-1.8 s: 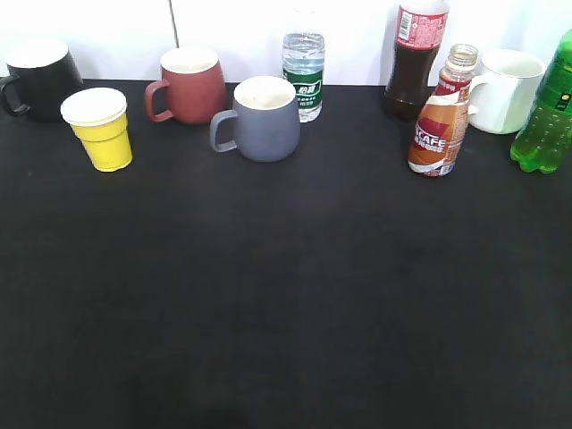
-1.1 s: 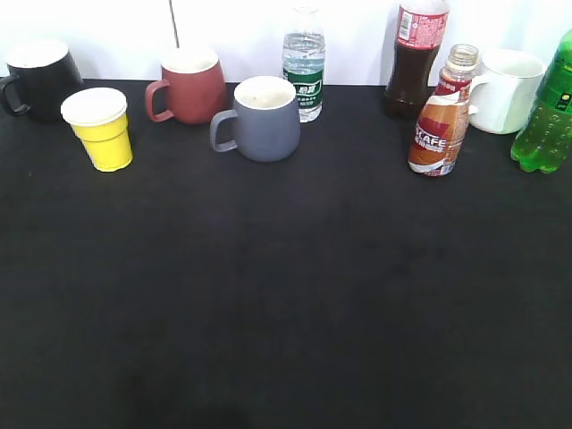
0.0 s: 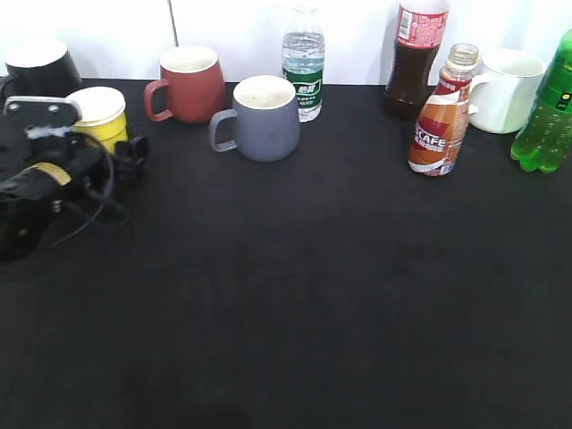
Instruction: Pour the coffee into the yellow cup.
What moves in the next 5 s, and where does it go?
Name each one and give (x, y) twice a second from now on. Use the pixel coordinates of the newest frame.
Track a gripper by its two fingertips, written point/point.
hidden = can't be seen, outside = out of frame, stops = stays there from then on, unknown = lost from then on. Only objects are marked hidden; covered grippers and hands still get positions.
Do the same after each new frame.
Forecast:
yellow cup: (100, 129) (147, 121) (288, 168) (310, 176) (310, 176) (310, 176) (310, 176) (351, 182) (389, 183) (395, 182) (396, 186)
Nescafe coffee bottle: (442, 114) (442, 114) (442, 114) (442, 114) (442, 114) (442, 114) (443, 113) (464, 82) (480, 76) (479, 85) (481, 86)
robot's left gripper: (98, 143)/(144, 145) (155, 140)/(181, 148) (303, 184)/(321, 211) (322, 193)/(338, 221) (322, 193)/(338, 221) (322, 193)/(338, 221) (322, 193)/(338, 221) (345, 208)/(360, 240) (402, 203)/(419, 240) (400, 201)/(419, 237) (402, 209)/(419, 246)
robot's right gripper: outside outside outside outside (536, 134)/outside (426, 144)/(473, 136) (413, 139)/(451, 133) (446, 132)/(491, 111) (458, 104)/(492, 46) (468, 102)/(491, 42) (480, 97)/(499, 37)

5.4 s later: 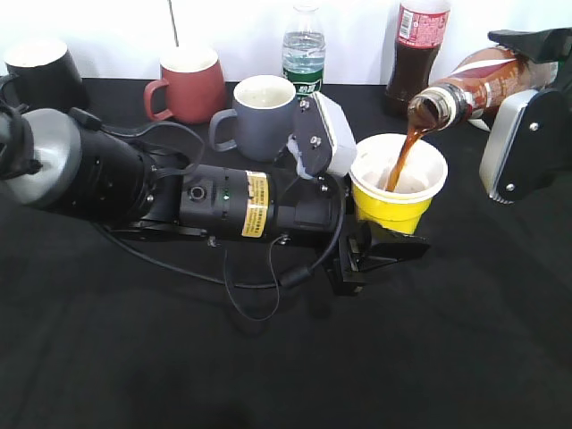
yellow cup: (396, 189) (396, 189) (396, 192) (396, 199) (391, 189) (200, 107) (158, 114) (123, 126) (107, 131) stops
Nescafe coffee bottle: (484, 86) (484, 86) (483, 89) (482, 91) (487, 70) (504, 59) (503, 66) (501, 74) (478, 92) (440, 111) (437, 112)
robot's left gripper: (402, 210)/(419, 246) (402, 210)/(419, 246) (401, 214)/(418, 252) (400, 219)/(416, 257) (398, 215)/(415, 251) (227, 129)/(247, 147) (114, 118)/(142, 127) (117, 142)/(153, 151) (81, 168)/(122, 180) (67, 150)/(109, 162) (64, 202)/(111, 211)
robot's right gripper: (482, 96)/(500, 37) (482, 96)/(500, 36) (484, 96)/(498, 37) (486, 95)/(497, 37) (467, 110)/(501, 54) (459, 93)/(508, 72) (459, 92)/(508, 71) (459, 92)/(508, 71) (429, 131)/(470, 125) (410, 149)/(453, 141) (473, 172)/(524, 165)

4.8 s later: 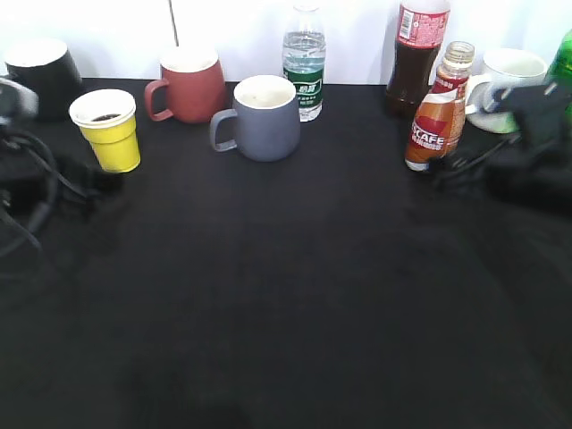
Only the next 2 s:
robot's left gripper: (71, 168)/(115, 181) outside/(1, 151) outside stops
robot's right gripper: (435, 168)/(481, 161) (559, 124)/outside outside stops

